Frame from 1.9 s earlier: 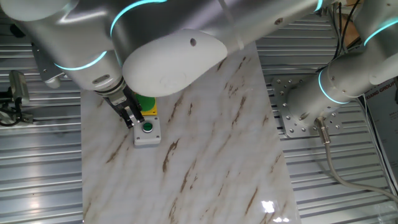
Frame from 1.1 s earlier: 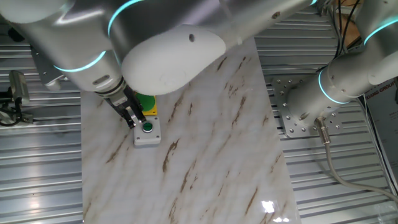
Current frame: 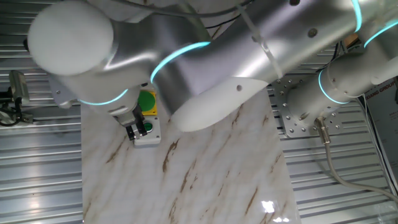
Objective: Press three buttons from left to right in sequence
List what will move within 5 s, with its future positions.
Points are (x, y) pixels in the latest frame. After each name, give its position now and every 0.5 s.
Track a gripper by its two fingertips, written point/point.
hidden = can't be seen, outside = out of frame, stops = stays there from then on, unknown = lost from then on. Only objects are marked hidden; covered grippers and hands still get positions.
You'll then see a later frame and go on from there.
gripper: (138, 123)/(138, 123) (139, 123)/(139, 123) (137, 123)/(137, 123) (144, 125)/(144, 125) (146, 127)/(146, 127) (149, 126)/(149, 126) (148, 127)/(148, 127) (150, 126)/(150, 126) (150, 124)/(150, 124) (142, 125)/(142, 125) (145, 124)/(145, 124)

